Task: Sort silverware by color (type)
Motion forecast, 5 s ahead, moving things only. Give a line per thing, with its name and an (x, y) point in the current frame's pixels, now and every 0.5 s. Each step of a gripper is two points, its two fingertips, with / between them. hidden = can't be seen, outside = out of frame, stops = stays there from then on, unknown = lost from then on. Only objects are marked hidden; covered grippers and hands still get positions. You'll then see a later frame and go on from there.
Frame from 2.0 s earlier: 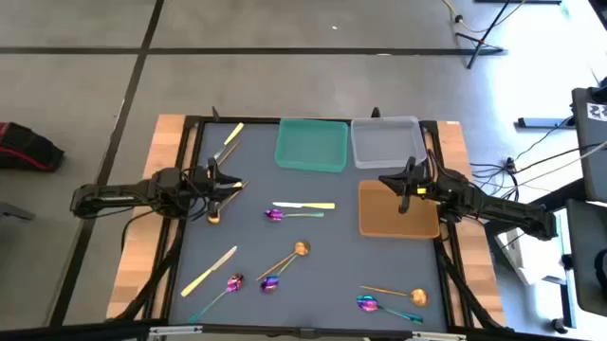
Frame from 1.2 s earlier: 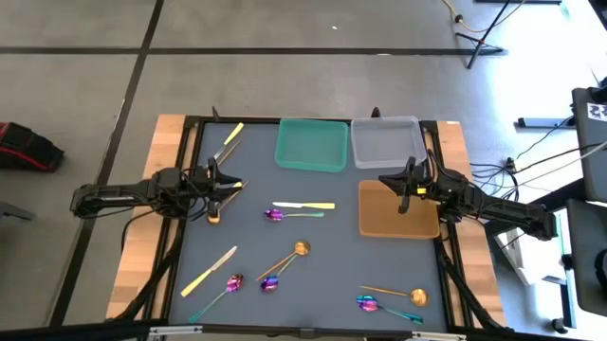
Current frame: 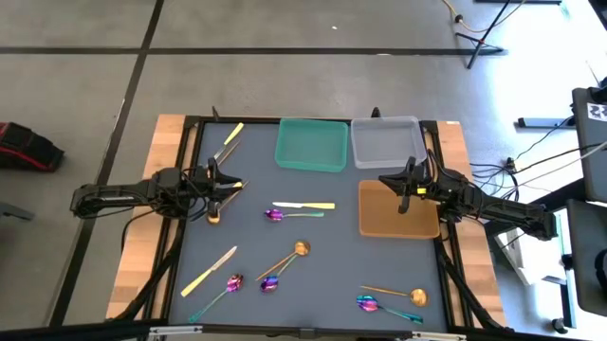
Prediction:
robot's right gripper: (379, 179)/(379, 178) (380, 177)/(380, 176) (382, 172)/(382, 172) (370, 176)/(370, 175) (342, 181)/(342, 181) (317, 181)/(317, 181) (299, 203)/(300, 191) (296, 218)/(296, 205) (305, 210)/(306, 200) (308, 206)/(308, 202) (310, 204)/(310, 203)

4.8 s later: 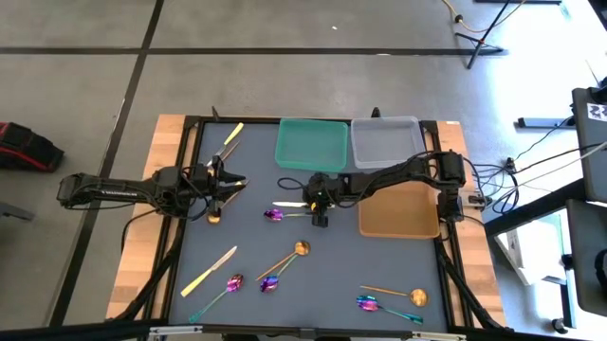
yellow-handled knife: (304, 205) (305, 195) (307, 173) (309, 146) (311, 134) (312, 134) (312, 139) (312, 144) stops
robot's left gripper: (246, 179)/(245, 186) (246, 179)/(245, 185) (246, 179)/(245, 185) (246, 179)/(245, 185) (246, 179)/(245, 186) (246, 179)/(245, 186) (246, 179)/(245, 186) (246, 179)/(245, 185) (249, 181)/(249, 188) (261, 185)/(261, 192) (267, 184)/(269, 190)
robot's right gripper: (308, 204)/(308, 203) (310, 196)/(310, 195) (312, 176)/(312, 174) (313, 145)/(313, 143) (316, 132)/(316, 131) (315, 136)/(316, 134) (314, 138)/(316, 131) (304, 158)/(305, 148) (305, 217)/(303, 207) (312, 229)/(309, 219) (317, 219)/(314, 209)

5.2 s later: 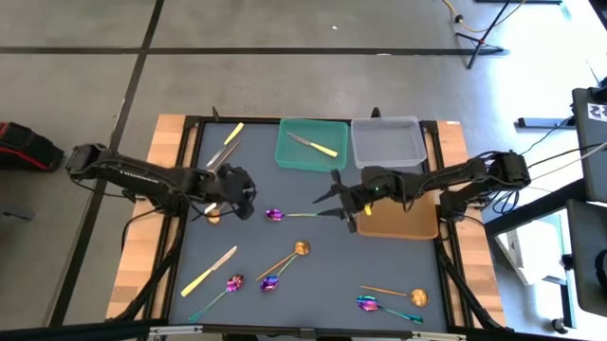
yellow-handled knife: (217, 201) (217, 201) (217, 201) (217, 201) (217, 200) (226, 186) (257, 172) (291, 153) (298, 138) (310, 154) (309, 154)
robot's left gripper: (252, 187)/(255, 192) (226, 194)/(231, 198) (223, 194)/(228, 198) (224, 195)/(228, 199) (222, 193)/(224, 195) (238, 175)/(239, 178) (277, 181)/(278, 185) (308, 147)/(309, 150) (311, 133)/(313, 136) (306, 136)/(309, 144) (253, 138)/(260, 144)
robot's right gripper: (317, 215)/(313, 205) (322, 232)/(318, 222) (323, 234)/(318, 224) (323, 234)/(318, 224) (323, 233)/(318, 224) (320, 227)/(317, 217) (318, 201)/(318, 191) (335, 186)/(337, 177) (337, 184)/(340, 175) (326, 188)/(328, 179) (324, 186)/(326, 176)

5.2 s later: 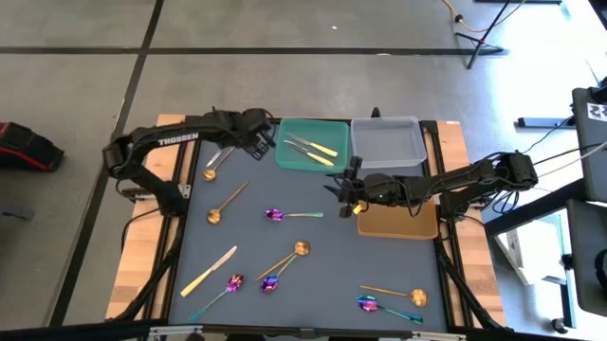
yellow-handled knife: (226, 143) (226, 143) (226, 143) (228, 144) (234, 135) (267, 131) (295, 136) (306, 142) (313, 146) stops
robot's left gripper: (244, 135)/(251, 140) (229, 133)/(235, 137) (227, 139)/(234, 143) (231, 141)/(233, 143) (237, 127)/(239, 129) (276, 129)/(278, 131) (304, 128)/(306, 131) (306, 133)/(309, 139) (284, 161)/(287, 169) (257, 201)/(261, 209) (234, 234)/(240, 241)
robot's right gripper: (324, 185)/(326, 175) (324, 176)/(325, 167) (325, 170)/(326, 160) (325, 173)/(326, 164) (327, 175)/(328, 165) (327, 175)/(328, 166) (328, 176)/(328, 167) (330, 179)/(330, 170) (328, 186)/(328, 177) (327, 202)/(326, 192) (329, 219)/(327, 209)

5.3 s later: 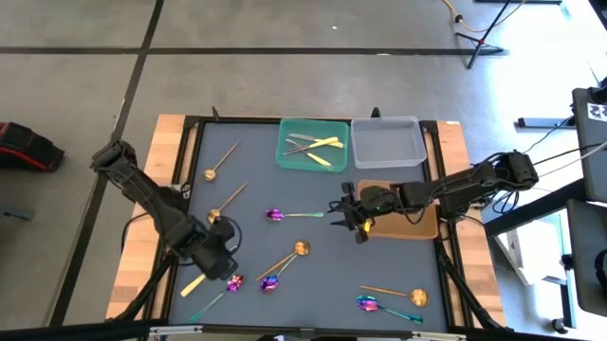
yellow-handled knife: (209, 272) (209, 272) (209, 272) (210, 273) (211, 274) (222, 266) (264, 238) (283, 192) (297, 149) (302, 134) (307, 144)
robot's left gripper: (220, 252)/(225, 259) (204, 270)/(210, 277) (204, 275)/(210, 282) (201, 275)/(207, 281) (204, 276)/(207, 279) (217, 266)/(219, 269) (259, 237)/(260, 240) (279, 190)/(280, 194) (303, 143)/(304, 146) (296, 131)/(296, 134) (297, 140)/(298, 144)
robot's right gripper: (331, 224)/(328, 214) (336, 242)/(333, 232) (339, 252)/(335, 242) (339, 252)/(335, 242) (339, 251)/(335, 242) (337, 247)/(334, 237) (343, 235)/(340, 225) (349, 211)/(348, 201) (348, 187)/(348, 177) (352, 173)/(352, 163) (353, 172)/(353, 162)

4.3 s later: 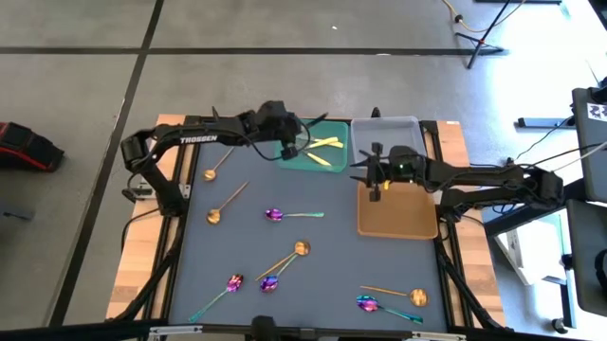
yellow-handled knife: (301, 131) (305, 140) (309, 150) stops
gold spoon: (225, 206) (225, 206) (225, 206) (225, 206) (225, 206) (225, 206) (230, 205) (254, 203) (278, 201) (297, 199) (309, 198)
robot's left gripper: (301, 129)/(302, 132) (296, 139)/(297, 142) (295, 138)/(297, 145) (258, 165)/(262, 172) (233, 181)/(238, 188) (231, 191)/(236, 196) (232, 194)/(235, 197) (246, 187)/(246, 188) (289, 185)/(289, 187) (327, 198)/(327, 200) (338, 194)/(338, 196)
robot's right gripper: (350, 176)/(351, 167) (353, 171)/(353, 162) (353, 172)/(353, 162) (352, 172)/(353, 163) (353, 174)/(354, 166) (352, 180)/(352, 172) (350, 184)/(350, 175) (349, 185)/(349, 176) (345, 194)/(344, 184) (344, 202)/(341, 188) (336, 202)/(333, 186)

